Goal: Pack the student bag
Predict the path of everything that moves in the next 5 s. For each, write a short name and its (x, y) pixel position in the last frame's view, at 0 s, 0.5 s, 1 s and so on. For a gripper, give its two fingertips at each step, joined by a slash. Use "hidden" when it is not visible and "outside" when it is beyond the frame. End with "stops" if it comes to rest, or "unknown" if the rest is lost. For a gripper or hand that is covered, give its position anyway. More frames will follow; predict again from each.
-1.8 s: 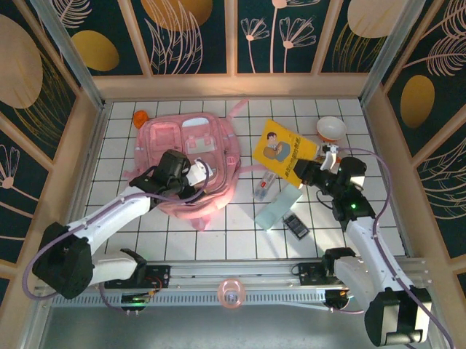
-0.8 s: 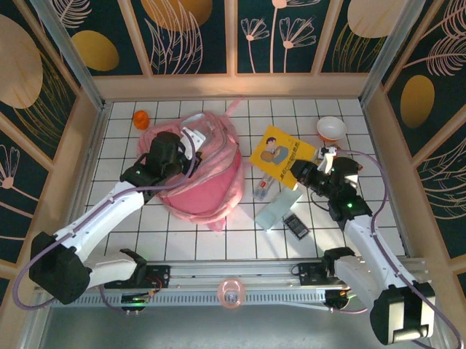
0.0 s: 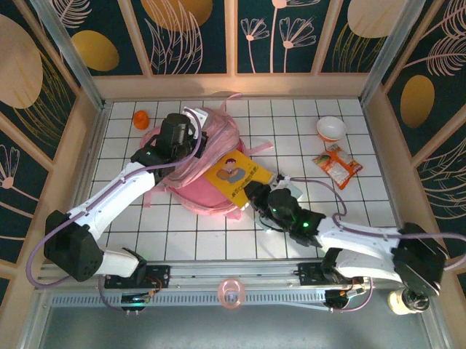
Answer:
pink backpack: (199, 161) (198, 159) (199, 159) (199, 159) (198, 161) (195, 163) (192, 163) (192, 163) (192, 162) (198, 152) (209, 136)
yellow picture book: (239, 177) (209, 157) hidden hidden hidden hidden hidden hidden hidden hidden hidden
robot's left gripper: (200, 131)/(200, 131) (200, 129)/(201, 129) (200, 128)/(200, 128) (199, 127)/(199, 127) (195, 128)/(196, 128) (212, 166)/(213, 166) (205, 169)/(219, 174) (149, 149)/(168, 145) (147, 169)/(163, 161) (150, 166)/(164, 159) (156, 162)/(168, 161)
robot's right gripper: (246, 185)/(247, 187) (215, 163)/(216, 164) (203, 152)/(204, 154) (201, 152)/(206, 166) (216, 169)/(223, 183) (249, 161)/(260, 173) (253, 170)/(271, 174) (207, 187)/(218, 168) (203, 219)/(203, 196) (207, 194)/(207, 192) (229, 145)/(229, 143)

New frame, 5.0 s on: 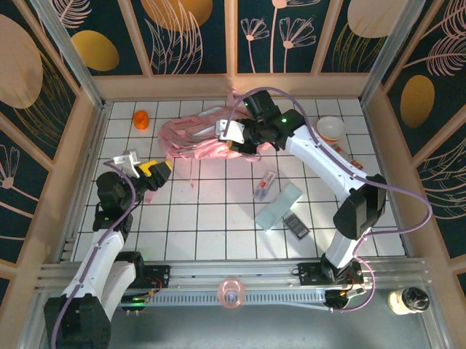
pink backpack: (209, 136) (214, 138) (216, 142) (216, 144) (216, 144) (213, 145) (198, 143) (197, 146) (198, 147) (199, 148) (202, 151)
robot's left gripper: (155, 161)/(168, 161) (173, 173)/(185, 177) (180, 172)/(192, 178) (188, 166)/(197, 172) (192, 166)/(194, 168) (196, 167)/(196, 168) (195, 174)/(195, 174) (192, 177)/(192, 177) (193, 179)/(193, 179) (196, 179)/(196, 180) (214, 179)/(222, 183)
robot's right gripper: (229, 145)/(229, 143) (235, 149)/(234, 147) (236, 153)/(236, 150) (238, 153)/(238, 151) (238, 153)/(238, 151) (234, 162)/(235, 159) (211, 166)/(211, 164) (220, 167)/(233, 164) (225, 181)/(236, 190) (222, 179)/(223, 179) (225, 178)/(225, 179)

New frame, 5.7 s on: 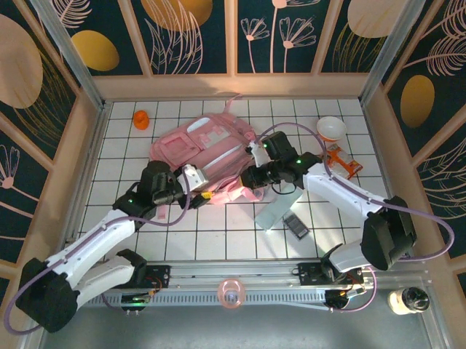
robot's left gripper: (200, 173)/(210, 192) (206, 185)/(206, 185) (211, 189)/(211, 190) (216, 192)/(216, 192) (218, 190)/(218, 190) (218, 189)/(218, 189) (217, 188)/(217, 188) (217, 187)/(217, 187) stops
robot's right gripper: (241, 181)/(241, 181) (248, 176)/(248, 176) (246, 166)/(256, 165) (225, 185)/(234, 190) (226, 192)/(234, 196) (230, 192)/(241, 194) (227, 189)/(234, 189) (241, 189)/(245, 189) (236, 188)/(244, 187) (238, 187)/(249, 188) (227, 187)/(236, 186)

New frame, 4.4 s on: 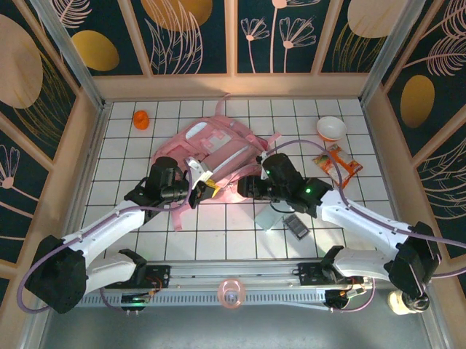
robot's left gripper: (217, 186)/(218, 186) (219, 185)/(219, 185) (219, 184)/(219, 184) (218, 184)/(218, 184) (218, 183)/(218, 183) (217, 183)/(217, 183) (203, 175)/(208, 181) (179, 189)/(191, 183) (173, 192)/(181, 180) (166, 183)/(175, 168) (175, 202)/(180, 187)
robot's right gripper: (239, 186)/(250, 187) (227, 189)/(238, 187) (230, 185)/(233, 184) (234, 185)/(234, 185) (239, 182)/(240, 182) (239, 182)/(239, 182) (249, 181)/(249, 181) (236, 198)/(236, 198) (207, 206)/(207, 206) (190, 197)/(190, 197) (188, 198)/(188, 198)

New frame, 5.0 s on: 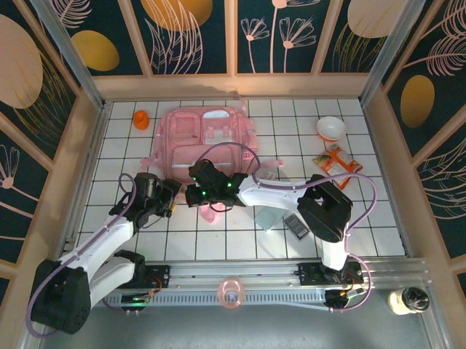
robot's left gripper: (175, 202)/(180, 187) (172, 184)/(172, 184) (176, 190)/(182, 180) (182, 195)/(186, 186) (178, 179)/(178, 179) (167, 172)/(167, 172) (157, 170)/(168, 160) (186, 195)/(193, 184) (189, 188)/(189, 188) (185, 181)/(185, 181) (182, 189)/(183, 188)
robot's right gripper: (188, 198)/(188, 198) (199, 195)/(199, 195) (211, 197)/(211, 197) (208, 199)/(208, 199) (215, 195)/(215, 195) (222, 191)/(222, 191) (206, 196)/(206, 196) (203, 197)/(203, 197) (211, 196)/(211, 196) (254, 173)/(254, 173) (258, 165)/(260, 165)

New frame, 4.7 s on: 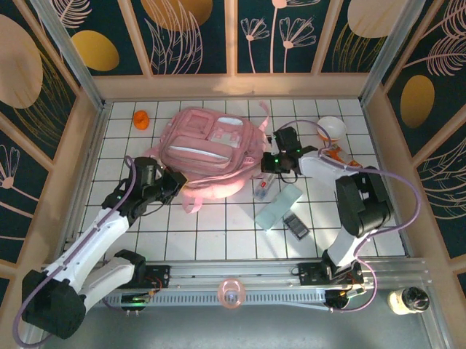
pink backpack: (211, 152) (209, 156) (206, 161) (206, 161) (206, 161) (207, 164) (209, 168) (211, 172) (213, 176) (216, 180) (215, 179)
robot's left gripper: (185, 179)/(185, 179) (176, 192)/(183, 182) (170, 156)/(186, 161) (197, 167)/(202, 184) (202, 167)/(205, 185) (202, 164)/(206, 189) (206, 175)/(206, 175) (209, 177)/(209, 177) (211, 183)/(211, 183) stops
robot's right gripper: (264, 166)/(264, 166) (262, 162)/(272, 163) (259, 162)/(270, 163) (247, 172)/(257, 172) (247, 171)/(258, 172) (247, 171)/(259, 171) (249, 173)/(261, 172) (262, 163)/(274, 158) (256, 162)/(262, 155) (250, 172)/(253, 167) (252, 175)/(253, 174)

